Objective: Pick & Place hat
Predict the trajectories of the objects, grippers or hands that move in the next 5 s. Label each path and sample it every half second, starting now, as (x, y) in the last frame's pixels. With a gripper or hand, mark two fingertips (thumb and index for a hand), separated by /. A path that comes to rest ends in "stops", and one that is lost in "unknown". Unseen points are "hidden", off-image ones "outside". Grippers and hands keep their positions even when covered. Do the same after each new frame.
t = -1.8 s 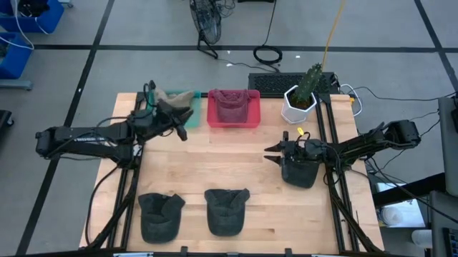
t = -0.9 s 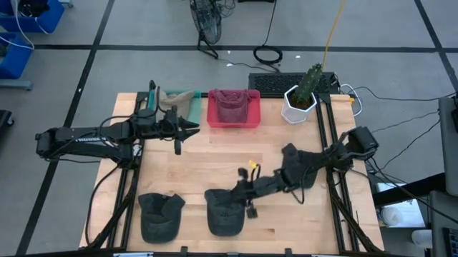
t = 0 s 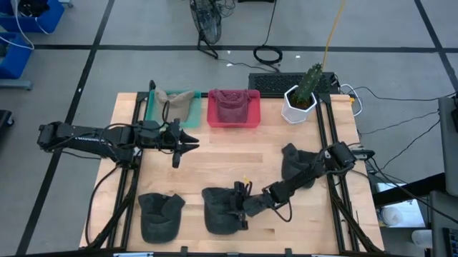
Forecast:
dark gray cap: (223, 210) (224, 207) (227, 183) (230, 142) (234, 101) (230, 106) (234, 101) (230, 106) stops
hand on the right: outside outside outside outside outside (255, 251)/(267, 243) (255, 243)/(271, 234) (250, 246)/(268, 234) (248, 243)/(264, 236) outside outside
robot's left gripper: (200, 141)/(200, 145) (200, 139)/(200, 143) (200, 139)/(200, 143) (199, 133)/(200, 137) (200, 124)/(201, 128) (198, 113)/(199, 117) (196, 105)/(197, 109) (191, 94)/(193, 97) (192, 96)/(194, 99) (193, 100)/(195, 104) (193, 100)/(195, 103)
robot's right gripper: (223, 213)/(223, 205) (224, 209)/(224, 207) (226, 187)/(226, 186) (231, 133)/(231, 133) (235, 105)/(235, 105) (230, 110)/(230, 110) (235, 103)/(235, 103) (231, 109)/(231, 109) (230, 109)/(229, 105) (230, 101)/(231, 94) (229, 120)/(229, 115)

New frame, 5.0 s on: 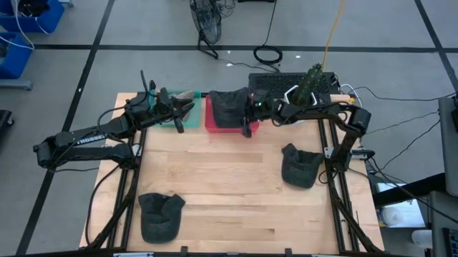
robot's left gripper: (193, 100)/(195, 103) (194, 100)/(196, 104) (195, 103)/(196, 106) (196, 106)/(198, 110) (197, 109)/(198, 113) stops
robot's right gripper: (229, 120)/(229, 115) (229, 117)/(230, 115) (233, 117)/(234, 116) (234, 117)/(235, 116) (232, 111)/(233, 110) (234, 114)/(235, 112) (267, 145)/(267, 144) (291, 163)/(293, 158) (299, 165)/(302, 158) (300, 167)/(303, 161) (297, 168)/(299, 164)

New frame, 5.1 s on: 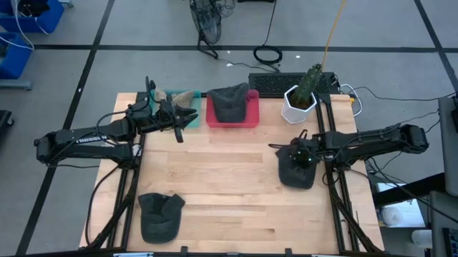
dark gray cap: (297, 167) (275, 162) (247, 138) (226, 110) (228, 104) stops
robot's right gripper: (295, 167)/(295, 165) (275, 161)/(275, 161) (252, 136)/(252, 136) (227, 104)/(227, 104) (228, 105)/(228, 105) (226, 107)/(226, 105) (229, 97)/(231, 91) (235, 91)/(236, 88) (238, 97)/(240, 95) (239, 92)/(241, 90) (236, 112)/(237, 109)

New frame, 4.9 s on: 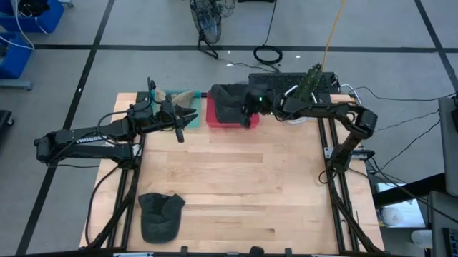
robot's left gripper: (197, 110)/(198, 114) (197, 108)/(198, 112) (197, 109)/(198, 113) (197, 110)/(199, 114) (199, 119)/(200, 123) (204, 143)/(203, 148) (213, 169)/(213, 173) (191, 189)/(192, 193) (168, 215)/(172, 229) (159, 215)/(162, 226) (156, 215)/(159, 225)
robot's right gripper: (235, 105)/(236, 103) (230, 110)/(231, 108) (228, 111)/(229, 109) (229, 110)/(229, 108) (239, 118)/(240, 116) (256, 154)/(256, 151) (263, 169)/(262, 166) stops

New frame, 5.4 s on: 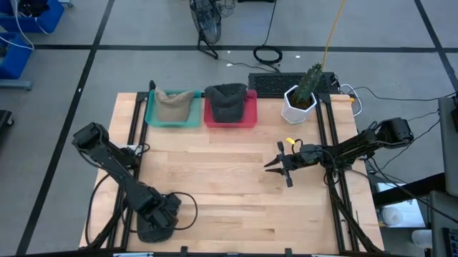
dark gray cap: (157, 217) (157, 218) (160, 213) (179, 181) (198, 148) (214, 122) (219, 115) (224, 109) (228, 104) stops
robot's left gripper: (153, 216)/(155, 226) (148, 211)/(151, 221) (151, 217)/(153, 224) (161, 215)/(161, 216) (190, 174)/(190, 174) (212, 117)/(212, 117) (225, 103)/(225, 103) (222, 103)/(222, 103) (225, 105)/(225, 106) (227, 106)/(228, 109) (224, 95)/(225, 100)

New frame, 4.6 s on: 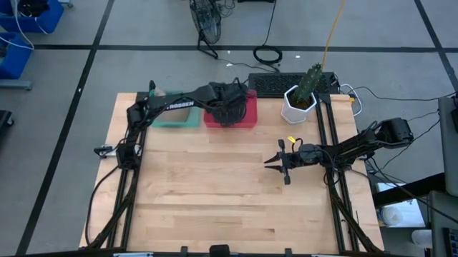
dark gray cap: (228, 103) (228, 103) (228, 103) (227, 103) (227, 103) (227, 103) (227, 104) (227, 106) (228, 107) (229, 107) (233, 111)
red plastic tray: (230, 109) (230, 109) (230, 109) (230, 109) (230, 109) (230, 109) (231, 109) (231, 110) (232, 111) (232, 111) (236, 116)
robot's left gripper: (226, 104)/(227, 108) (222, 94)/(224, 99) (218, 101)/(220, 106) (215, 88)/(218, 92) (210, 88)/(213, 91) (214, 92)/(217, 96) (214, 95)/(217, 97) (214, 103)/(217, 105) (213, 105)/(215, 108) (214, 104)/(216, 107) (211, 100)/(214, 103)
robot's right gripper: (263, 166)/(262, 163) (263, 165)/(262, 163) (262, 143)/(263, 140) (246, 109)/(246, 109) (233, 95)/(233, 95) (233, 96)/(233, 96) (237, 101)/(237, 101) (239, 103)/(239, 103) (244, 110)/(244, 110) (244, 113)/(244, 113) (244, 108)/(244, 108)

